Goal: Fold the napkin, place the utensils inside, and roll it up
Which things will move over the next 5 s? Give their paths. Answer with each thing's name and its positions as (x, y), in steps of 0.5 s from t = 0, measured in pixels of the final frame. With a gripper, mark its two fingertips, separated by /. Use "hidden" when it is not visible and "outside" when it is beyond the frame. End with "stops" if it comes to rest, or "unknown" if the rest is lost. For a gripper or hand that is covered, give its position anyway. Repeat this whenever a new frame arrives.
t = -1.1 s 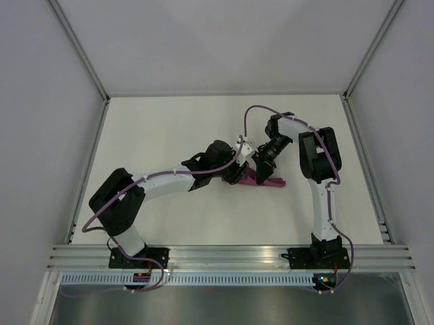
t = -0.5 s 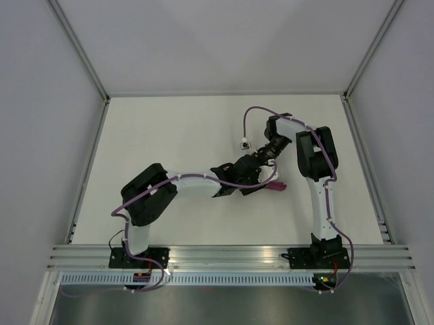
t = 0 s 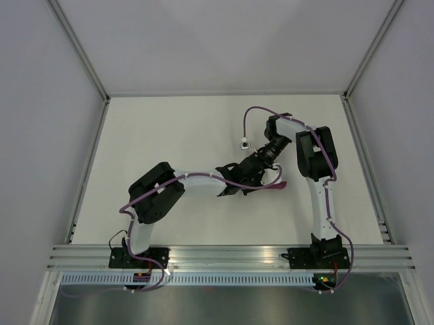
rolled purple napkin: (255, 184) (254, 182) (253, 179) (252, 177) (250, 178) (248, 179) (248, 173) (248, 170) (248, 169) (246, 170) (244, 167)
robot's left gripper: (255, 183)/(255, 184) (256, 182)/(256, 183) (255, 180)/(256, 181) (255, 179)/(255, 179) (254, 181)/(254, 182) (252, 182)/(253, 183) (244, 159)/(248, 160) (222, 138)/(228, 139) (225, 166)/(231, 165) (232, 161)/(238, 160) (234, 153)/(240, 151)
robot's right gripper: (258, 185)/(258, 184) (260, 176)/(261, 171) (278, 151)/(283, 146) (273, 179)/(276, 166) (259, 189)/(259, 173) (256, 183)/(256, 180) (254, 177)/(254, 174) (253, 174)/(253, 172) (250, 173)/(251, 172) (246, 173)/(247, 172) (240, 171)/(243, 171)

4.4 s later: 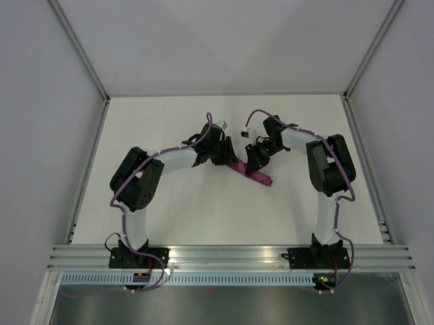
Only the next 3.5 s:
robot's left gripper: (231, 162)/(238, 161) (234, 154)/(240, 153) (234, 148)/(240, 147) (234, 145)/(240, 144) (233, 145)/(239, 144) (231, 141)/(238, 140) (207, 135)/(215, 135) (190, 149)/(199, 150)
robot's right gripper: (247, 173)/(248, 172) (242, 172)/(244, 171) (238, 171)/(242, 170) (239, 170)/(244, 170) (242, 166)/(247, 166) (249, 151)/(255, 149) (281, 142)/(289, 140) (301, 143)/(314, 139)

